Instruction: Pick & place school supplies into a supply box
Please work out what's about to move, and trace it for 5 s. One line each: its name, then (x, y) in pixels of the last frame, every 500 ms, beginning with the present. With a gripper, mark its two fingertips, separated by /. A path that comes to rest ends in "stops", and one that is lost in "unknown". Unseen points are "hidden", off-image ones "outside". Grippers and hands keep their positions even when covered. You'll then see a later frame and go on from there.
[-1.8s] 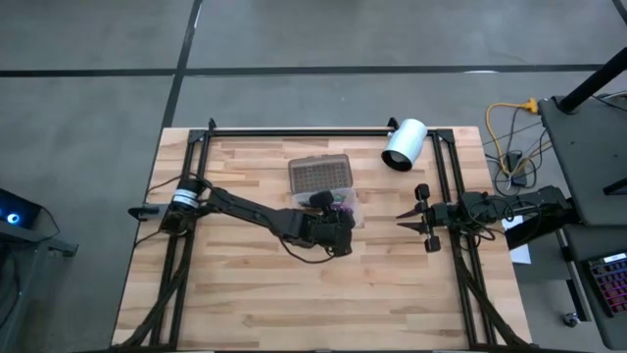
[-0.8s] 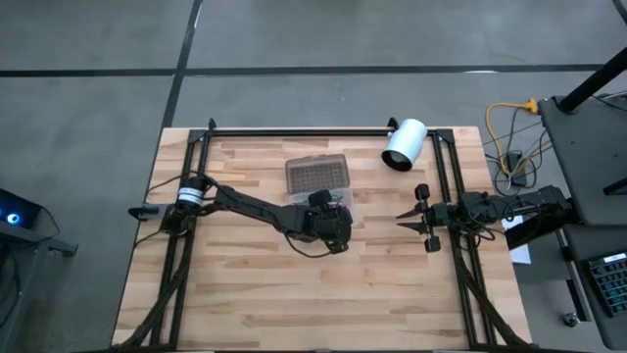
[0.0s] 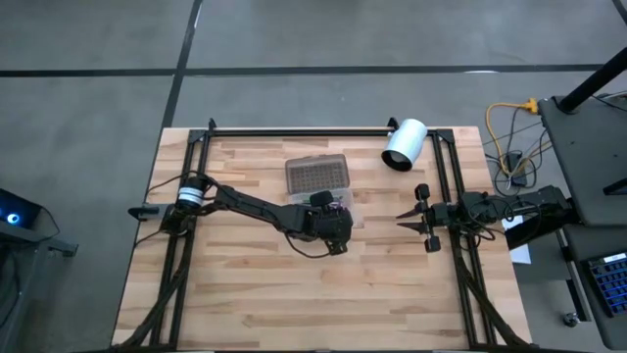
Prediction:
robot's left gripper: (343, 216)/(343, 216) (342, 212)/(344, 217) (342, 212)/(344, 218) (340, 215)/(341, 221) (328, 225)/(329, 232) (306, 220)/(306, 226) (287, 216)/(286, 222) (266, 212)/(265, 218) (257, 211)/(256, 217) (251, 212)/(250, 219) (244, 209)/(243, 216)

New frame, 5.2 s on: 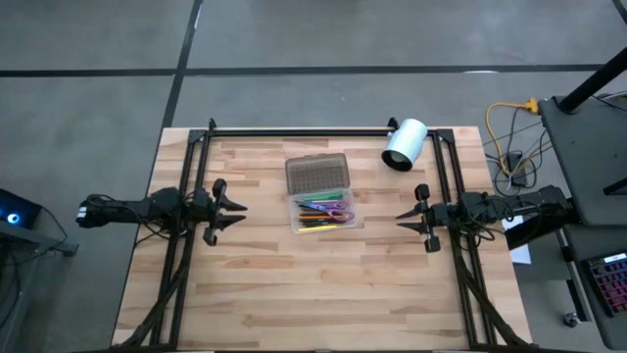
robot's left gripper: (245, 209)/(245, 215) (247, 208)/(246, 214) (251, 211)/(250, 217) (254, 215)/(254, 221) (255, 218)/(255, 224) (255, 219)/(255, 225) (255, 214)/(255, 220) (254, 212)/(253, 218) (252, 207)/(251, 214) (247, 219)/(245, 225) (245, 231)/(242, 238)

